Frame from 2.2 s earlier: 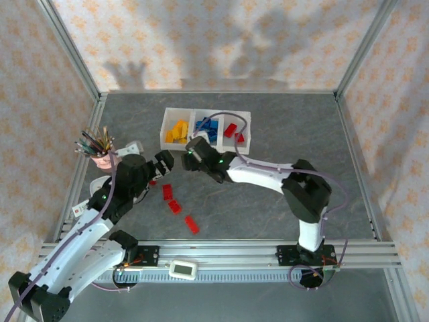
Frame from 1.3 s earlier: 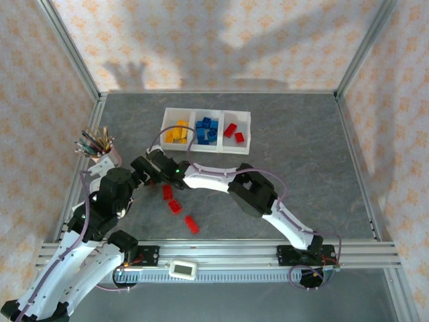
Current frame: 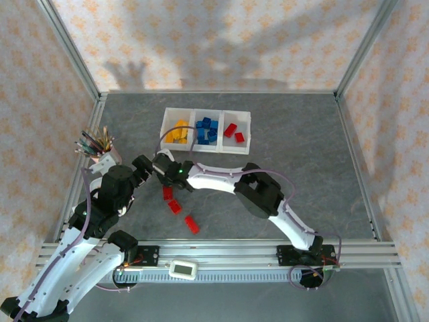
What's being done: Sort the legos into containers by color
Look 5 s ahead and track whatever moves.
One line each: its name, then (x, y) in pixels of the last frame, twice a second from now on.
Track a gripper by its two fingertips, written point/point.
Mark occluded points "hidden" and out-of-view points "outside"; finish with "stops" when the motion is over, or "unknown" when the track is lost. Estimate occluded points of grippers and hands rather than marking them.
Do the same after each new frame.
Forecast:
robot's left gripper: (124, 175)/(144, 160) (148, 163)/(168, 152) (163, 157)/(183, 148) (161, 155)/(181, 146) (146, 164)/(166, 153) (131, 176)/(150, 161) (128, 178)/(147, 163) (129, 179)/(148, 164) (140, 172)/(159, 158) (164, 163)/(184, 153) (175, 155)/(194, 147)
robot's right gripper: (164, 171)/(169, 168) (209, 136)/(216, 135) (229, 123)/(238, 123) (225, 123)/(239, 122) (188, 156)/(205, 152) (156, 183)/(173, 176) (159, 188)/(172, 182) (172, 186)/(178, 183) (188, 168)/(194, 166) (229, 126)/(235, 127) (230, 117)/(242, 117)

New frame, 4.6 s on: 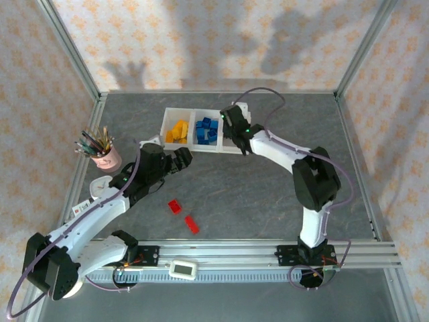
robot's left gripper: (169, 162)/(188, 153) (175, 155)/(194, 147) (164, 155)/(184, 147) (149, 171)/(169, 161) (142, 177)/(162, 165) (142, 179)/(162, 167) (147, 177)/(167, 166) (162, 171)/(181, 162) (175, 165)/(194, 157) (175, 159)/(195, 151) (169, 156)/(189, 148)
robot's right gripper: (231, 123)/(237, 123) (228, 115)/(242, 116) (214, 136)/(231, 134) (189, 192)/(207, 183) (183, 222)/(198, 210) (190, 221)/(197, 216) (193, 211)/(197, 208) (218, 164)/(223, 163) (235, 128)/(240, 128) (233, 114)/(240, 115) (224, 122)/(239, 121)

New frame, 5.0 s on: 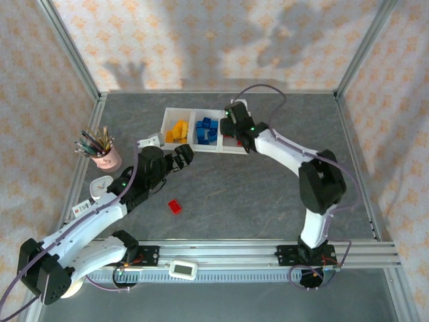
red lego brick: (174, 207) (174, 207) hidden hidden hidden hidden hidden hidden (232, 140) stops
robot's left gripper: (169, 156)/(189, 148) (148, 165)/(168, 154) (134, 176)/(154, 163) (132, 176)/(153, 163) (134, 176)/(154, 163) (148, 169)/(169, 158) (162, 156)/(183, 147) (162, 151)/(182, 141) (133, 150)/(155, 138) (121, 155)/(145, 147) (121, 151)/(145, 146)
robot's right gripper: (225, 121)/(239, 120) (188, 171)/(205, 164) (165, 204)/(182, 193) (167, 205)/(179, 197) (174, 201)/(180, 198) (198, 157)/(205, 156) (231, 121)/(238, 121) (231, 116)/(243, 117) (274, 109)/(299, 117) (301, 148)/(323, 158) (296, 147)/(319, 155)

